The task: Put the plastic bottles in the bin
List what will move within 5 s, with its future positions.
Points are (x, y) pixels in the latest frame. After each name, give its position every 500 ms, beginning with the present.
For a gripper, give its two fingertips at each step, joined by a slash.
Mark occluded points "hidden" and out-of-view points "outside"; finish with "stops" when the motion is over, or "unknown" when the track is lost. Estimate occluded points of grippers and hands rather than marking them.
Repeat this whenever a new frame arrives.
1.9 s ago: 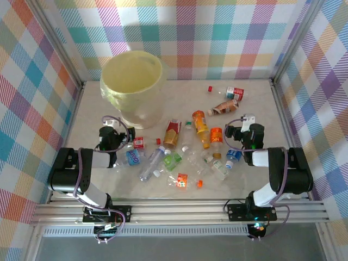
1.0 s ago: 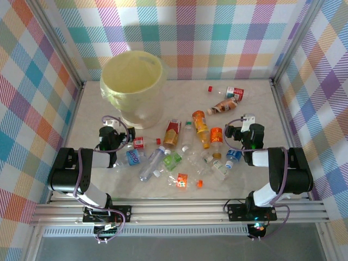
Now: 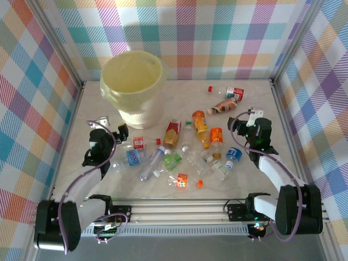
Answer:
brown coffee bottle: (224, 107) (224, 107) (224, 107) (224, 107) (224, 107) (225, 108) (225, 106) (225, 104) (218, 105) (209, 108) (209, 110)
robot's left gripper: (103, 128)/(122, 125) (115, 143)/(132, 137) (148, 151)/(161, 154) (157, 149)/(169, 156) (159, 145)/(171, 153) (159, 145)/(171, 153) (161, 146)/(173, 153) (171, 142)/(183, 149) (186, 129)/(198, 135) (201, 125)/(210, 130) (205, 125)/(211, 128)
robot's right gripper: (232, 117)/(251, 119) (233, 110)/(251, 118) (228, 105)/(241, 118) (225, 99)/(235, 111) (225, 100)/(233, 111) (226, 102)/(233, 112) (227, 104)/(233, 112) (231, 99)/(239, 105) (214, 94)/(223, 97) (204, 106)/(213, 108) (204, 108)/(213, 111)

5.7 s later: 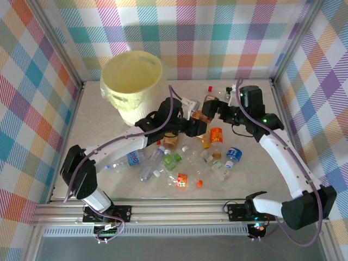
brown coffee bottle: (207, 113) (182, 93) (157, 73) (142, 61) hidden hidden hidden hidden hidden hidden hidden
orange-label bottle with gold cap: (216, 141) (216, 141) (216, 141) (216, 141) (216, 141) (216, 141) (216, 141) (216, 141) (216, 141) (217, 137) (216, 129)
robot's left gripper: (204, 125)/(208, 127) (168, 97)/(174, 97) (139, 70)/(146, 70) (140, 77)/(146, 77) (138, 84)/(145, 84) (134, 83)/(148, 84) (127, 77)/(147, 77) (150, 118)/(167, 124) (170, 136)/(184, 142) (178, 139)/(192, 146) (182, 140)/(196, 145)
robot's right gripper: (202, 108)/(217, 112) (211, 110)/(224, 109) (209, 116)/(223, 116) (208, 119)/(222, 119) (205, 122)/(219, 122) (206, 124)/(220, 125) (214, 132)/(228, 134) (213, 135)/(226, 136) (210, 132)/(223, 133) (210, 132)/(221, 133) (212, 113)/(222, 115)

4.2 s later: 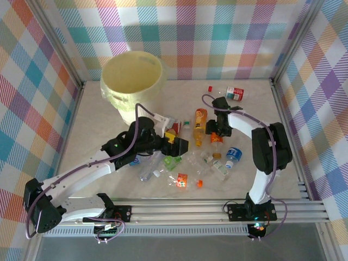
orange-label bottle with gold cap: (216, 141) (218, 135) (214, 125) (210, 126) (209, 127) (209, 127) (198, 124) (166, 94) (149, 69) (141, 64) (140, 68)
robot's left gripper: (175, 138)/(189, 144) (178, 140)/(193, 147) (188, 142)/(201, 146) (203, 139)/(214, 141) (207, 138)/(215, 140) (208, 138)/(214, 140) (195, 134)/(202, 135) (163, 106)/(171, 107) (141, 76)/(150, 77) (137, 77)/(146, 77) (132, 79)/(144, 79)
robot's right gripper: (209, 132)/(222, 133) (211, 128)/(221, 128) (209, 109)/(219, 111) (205, 111)/(213, 114) (205, 112)/(213, 115) (202, 111)/(215, 116) (207, 114)/(223, 115) (208, 128)/(221, 121) (207, 131)/(220, 126) (207, 133)/(221, 128) (207, 134)/(220, 130)

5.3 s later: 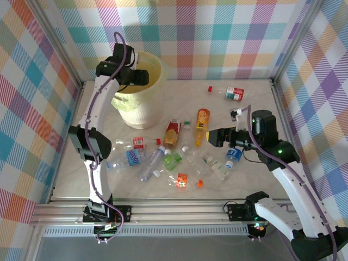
yellow-orange juice bottle: (201, 126) (201, 126) (201, 126) (201, 126) (201, 126) (202, 126) (202, 126) (207, 113) (208, 116) (204, 113) (201, 111)
robot's left gripper: (131, 79)/(144, 79) (127, 72)/(146, 72) (140, 94)/(158, 99) (160, 130)/(175, 135) (169, 131)/(184, 137) (172, 130)/(187, 136) (175, 124)/(190, 129) (182, 127)/(197, 129) (195, 129)/(208, 131) (203, 128)/(213, 129) (203, 128)/(211, 129)
robot's right gripper: (207, 134)/(221, 131) (209, 133)/(224, 132) (207, 124)/(222, 126) (199, 113)/(214, 118) (197, 112)/(210, 116) (197, 117)/(208, 120) (198, 116)/(207, 118) (202, 100)/(212, 102) (203, 103)/(212, 105) (203, 104)/(212, 107) (201, 104)/(213, 108)

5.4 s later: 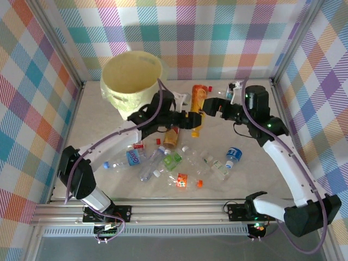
yellow-orange juice bottle: (198, 109) (166, 82) (135, 54) (136, 64) (140, 79) (141, 94) stops
robot's left gripper: (193, 119)/(202, 120) (158, 85)/(170, 85) (131, 65)/(143, 65) (129, 75)/(142, 75) (128, 78)/(142, 79) (125, 75)/(143, 75) (124, 72)/(143, 73) (143, 126)/(159, 126) (144, 147)/(156, 145) (144, 146)/(156, 146) (147, 147)/(158, 148)
robot's right gripper: (203, 103)/(217, 106) (200, 115)/(212, 114) (197, 120)/(209, 118) (196, 123)/(208, 121) (196, 124)/(207, 122) (197, 126)/(210, 125) (201, 140)/(213, 139) (198, 160)/(210, 157) (195, 167)/(208, 163) (192, 168)/(204, 164) (193, 170)/(205, 165)

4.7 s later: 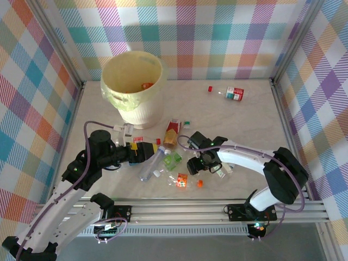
clear bottle with white cap: (195, 160) (196, 156) (193, 149) (187, 142) (183, 141) (178, 128) (169, 107) (145, 75) (139, 70) hidden hidden
robot's left gripper: (145, 147)/(157, 147) (148, 148)/(159, 148) (161, 146)/(173, 144) (178, 144)/(189, 140) (180, 142)/(189, 138) (179, 138)/(187, 136) (161, 100)/(172, 101) (136, 70)/(149, 71) (129, 65)/(141, 64) (137, 78)/(149, 77) (136, 79)/(152, 77)
robot's right gripper: (192, 170)/(205, 165) (194, 169)/(204, 164) (193, 160)/(204, 156) (183, 153)/(193, 149) (181, 153)/(189, 149) (179, 154)/(191, 147) (187, 153)/(200, 141) (190, 137)/(205, 121) (187, 131)/(202, 115) (186, 130)/(202, 115) (185, 133)/(201, 119)

